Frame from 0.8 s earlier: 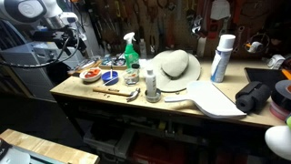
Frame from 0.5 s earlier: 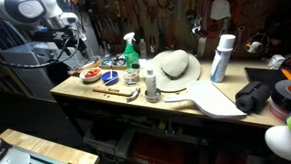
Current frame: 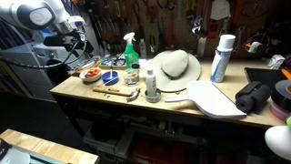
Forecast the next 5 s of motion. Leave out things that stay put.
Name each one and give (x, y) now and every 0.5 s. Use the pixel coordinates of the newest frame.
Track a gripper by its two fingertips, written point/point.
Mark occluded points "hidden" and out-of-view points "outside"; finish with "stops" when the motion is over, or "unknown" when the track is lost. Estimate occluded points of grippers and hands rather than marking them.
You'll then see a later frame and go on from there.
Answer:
gripper: (92, 57)/(79, 57) (113, 66)/(101, 68) (116, 71)/(108, 73) (111, 74)/(108, 74) (111, 74)/(107, 75) (114, 72)/(111, 72) (116, 71)/(112, 72) (117, 72)/(113, 72) (116, 73)/(111, 73) (111, 72)/(106, 72) (107, 74)/(102, 74)

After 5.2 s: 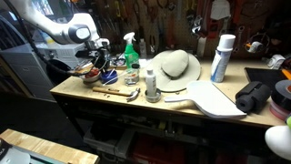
white pen with dark tip: (112, 72) (113, 74) (114, 74) (114, 74) (114, 74) (114, 74) (114, 74) (114, 74) (114, 70) (119, 69) (124, 69)
gripper: (108, 74)/(103, 73) (113, 74)/(109, 73) (112, 74)/(107, 73) (108, 71)/(104, 71) (109, 73)/(106, 71) (110, 74)/(109, 73) (110, 78)/(108, 77) (111, 80)/(110, 79) (111, 74)/(111, 73) (113, 59)/(113, 59) (122, 61)/(122, 60)

